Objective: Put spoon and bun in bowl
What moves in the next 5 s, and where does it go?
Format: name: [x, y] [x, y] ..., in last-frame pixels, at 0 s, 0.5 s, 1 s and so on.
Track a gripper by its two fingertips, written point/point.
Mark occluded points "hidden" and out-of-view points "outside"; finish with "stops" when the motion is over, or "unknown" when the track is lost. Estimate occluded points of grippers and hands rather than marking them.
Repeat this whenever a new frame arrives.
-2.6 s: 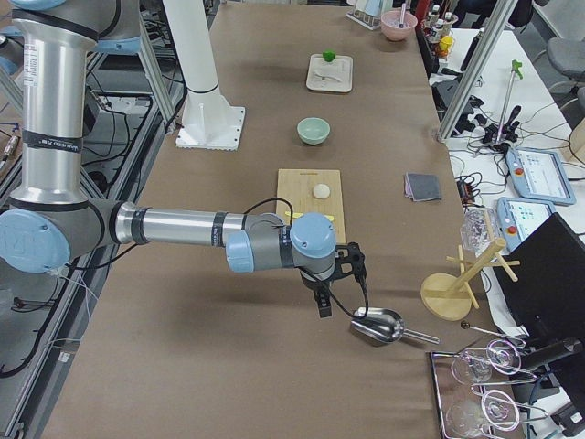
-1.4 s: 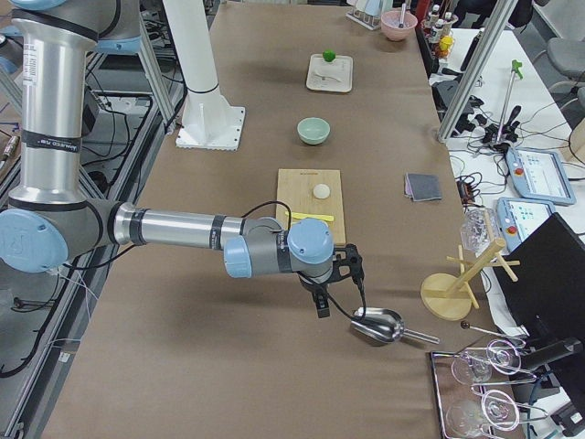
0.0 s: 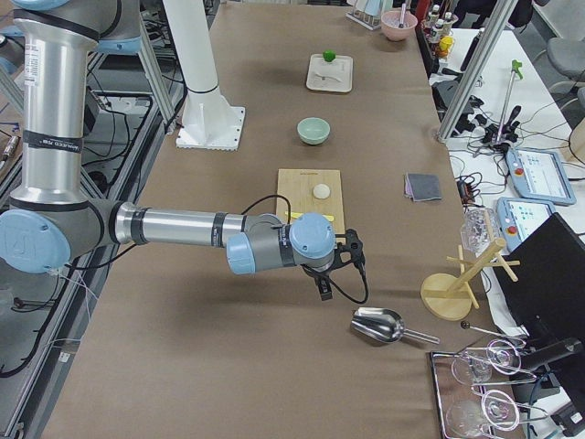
white spoon: [327, 77] [327, 77] [327, 77] [327, 77] [327, 77] [327, 77] [327, 77] [327, 77] [327, 87] [324, 103] [321, 118]
robot's left gripper: outside/[330, 3] [336, 20]/[331, 26] [339, 49]/[334, 56] [337, 67]/[332, 73] [334, 71]/[329, 77] [333, 73]/[329, 78] [331, 76]/[330, 78] [332, 78]/[331, 80] [329, 91]/[328, 92] [327, 105]/[326, 107] [325, 119]/[324, 121]
robot's right gripper: [316, 258]/[324, 289] [322, 244]/[330, 274] [328, 227]/[334, 255] [331, 216]/[337, 243] [331, 214]/[337, 241] [330, 214]/[336, 241] [330, 213]/[335, 240] [330, 199]/[334, 224] [322, 181]/[325, 203] [316, 177]/[319, 197] [314, 180]/[316, 198]

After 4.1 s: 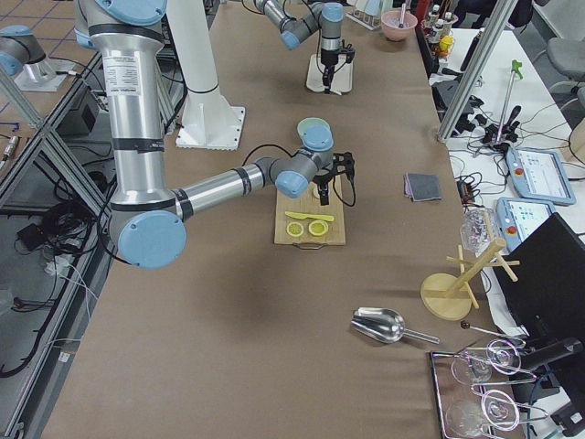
white spoon: [326, 91] [322, 108] [321, 120] [321, 129] [321, 133] [321, 133] [321, 133] [321, 133] hidden hidden hidden
round white bun: [321, 191] [321, 191] [321, 191] [321, 191] [323, 178] [327, 154] [322, 137] [312, 127] stops
robot's left gripper: [328, 95]/[327, 96] [327, 110]/[326, 111] [324, 122]/[323, 123] [323, 126]/[322, 129] [324, 115]/[323, 124] [329, 83]/[326, 90] [336, 61]/[331, 68] [339, 58]/[334, 64] [341, 53]/[337, 60] [345, 31]/[340, 40] [332, 1]/[328, 9]
robot's right gripper: [320, 179]/[323, 200] [315, 177]/[318, 197] [313, 181]/[316, 197] [313, 187]/[314, 193] [314, 186]/[314, 187] [322, 162]/[322, 163] [316, 127]/[317, 128] [310, 118]/[312, 123] [307, 118]/[313, 134] [322, 149]/[328, 168] [329, 208]/[338, 233]

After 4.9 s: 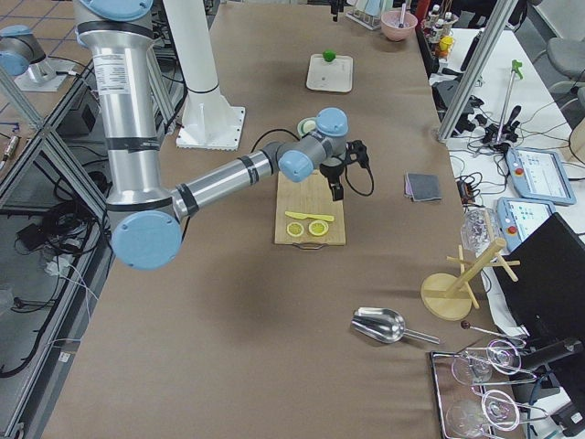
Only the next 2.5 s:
robot's left gripper: [338, 6]/[333, 15] outside/[324, 2] outside stops
robot's right gripper: [328, 189]/[337, 212] [330, 253]/[340, 282] [327, 272]/[336, 303] [324, 273]/[333, 305] stops

